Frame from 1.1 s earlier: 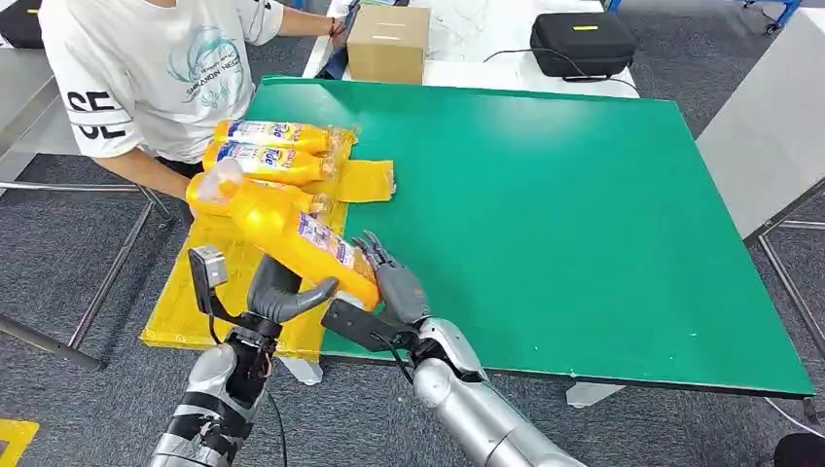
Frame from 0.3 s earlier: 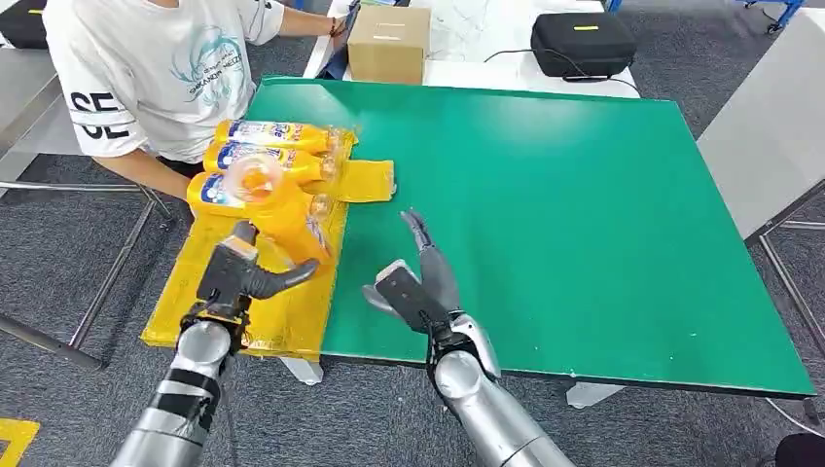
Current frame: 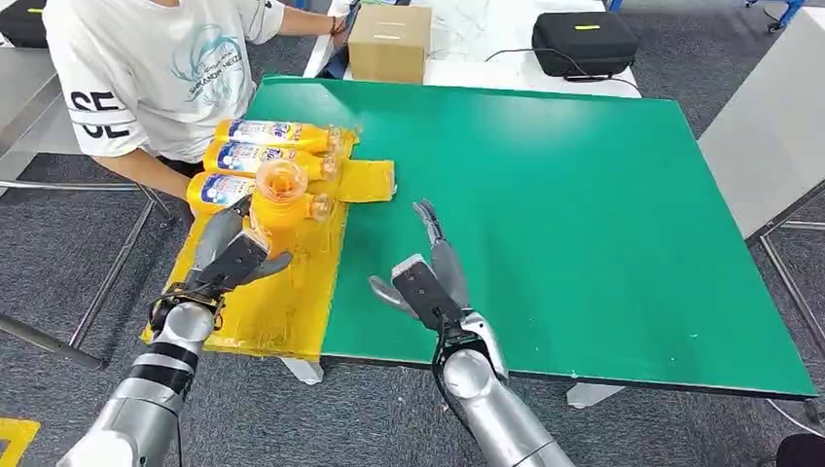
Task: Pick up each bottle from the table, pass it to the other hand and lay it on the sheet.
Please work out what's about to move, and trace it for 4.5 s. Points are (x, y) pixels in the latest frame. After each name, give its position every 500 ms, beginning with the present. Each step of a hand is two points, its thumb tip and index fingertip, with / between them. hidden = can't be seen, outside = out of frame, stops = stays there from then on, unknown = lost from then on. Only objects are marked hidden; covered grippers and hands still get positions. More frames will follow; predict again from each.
orange detergent bottle: (277, 213) (267, 227) (249, 254) (255, 254) (259, 254) (263, 255) (270, 262) stops
left robot hand: (290, 257)/(250, 197) (255, 257)/(249, 205) (240, 267)/(260, 232) (248, 271)/(271, 232) (267, 274)/(295, 233) (292, 277)/(314, 226) (313, 273)/(285, 197) (353, 274)/(308, 202) (375, 287)/(324, 216) (379, 293)/(324, 226)
right robot hand: (371, 279)/(418, 204) (370, 277)/(415, 201) (365, 281)/(410, 201) (360, 278)/(401, 197) (357, 279)/(396, 196) (358, 280)/(398, 198) (367, 274)/(416, 198) (374, 280)/(435, 209) (383, 291)/(453, 227) (388, 292)/(460, 228)

